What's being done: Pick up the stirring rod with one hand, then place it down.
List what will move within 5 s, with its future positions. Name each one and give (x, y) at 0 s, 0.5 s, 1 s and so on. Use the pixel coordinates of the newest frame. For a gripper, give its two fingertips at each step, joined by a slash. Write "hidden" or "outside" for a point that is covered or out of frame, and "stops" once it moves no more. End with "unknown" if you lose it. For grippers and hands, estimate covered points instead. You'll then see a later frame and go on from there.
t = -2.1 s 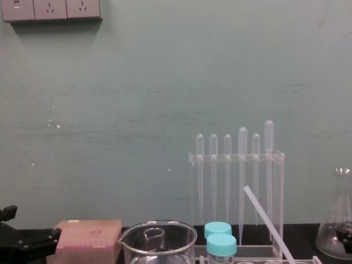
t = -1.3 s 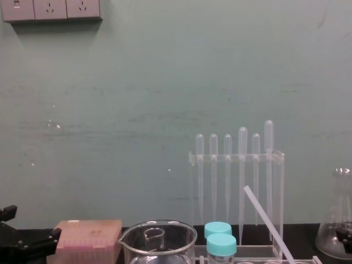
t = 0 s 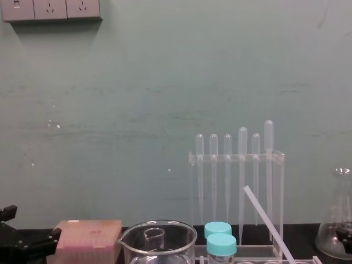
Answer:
white translucent stirring rod: (286, 252) (286, 252) (286, 252) (286, 252) (286, 252) (286, 252) (286, 252) (286, 252) (287, 251) (288, 236) (291, 181)
right black gripper: (338, 232)/(351, 209) (338, 232)/(351, 209) (321, 198)/(349, 169) (283, 174)/(320, 139) (253, 206)/(282, 179) (244, 229)/(270, 207) (243, 235)/(265, 216) (247, 230)/(262, 218) (254, 226)/(260, 220) (258, 208)/(262, 204) (268, 146)/(272, 142)

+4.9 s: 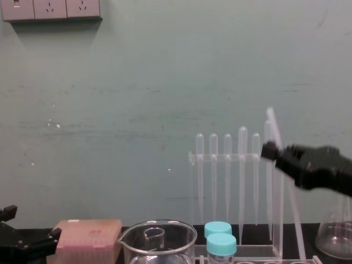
white translucent stirring rod: (288, 185) (306, 163) (308, 173) (307, 172) (307, 172) (307, 172) (307, 172) (307, 172) (307, 172) (306, 172) (304, 176)
right black gripper: (263, 151)/(268, 147) (285, 129)/(290, 125) (287, 139)/(293, 135) (286, 138)/(292, 134) (285, 138)/(291, 134) (285, 138)/(291, 134) (285, 138)/(291, 134) (285, 138)/(291, 134) (285, 138)/(291, 134) (285, 139)/(291, 134) (281, 142)/(287, 137)

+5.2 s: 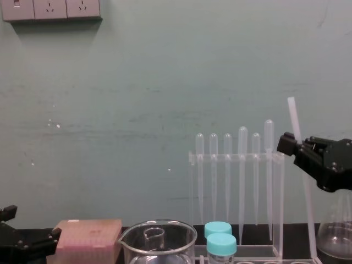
white translucent stirring rod: (304, 178) (298, 194) (292, 214) (290, 234) (290, 245) (287, 249) (286, 252) stops
right black gripper: (280, 144)/(285, 139) (273, 162)/(278, 157) (265, 183)/(269, 178) (262, 205)/(265, 200) (261, 218)/(265, 212) (258, 219)/(264, 209) (253, 223)/(265, 204) (264, 221)/(282, 201) (284, 216)/(309, 199) (305, 210)/(336, 196) (314, 206)/(347, 194)

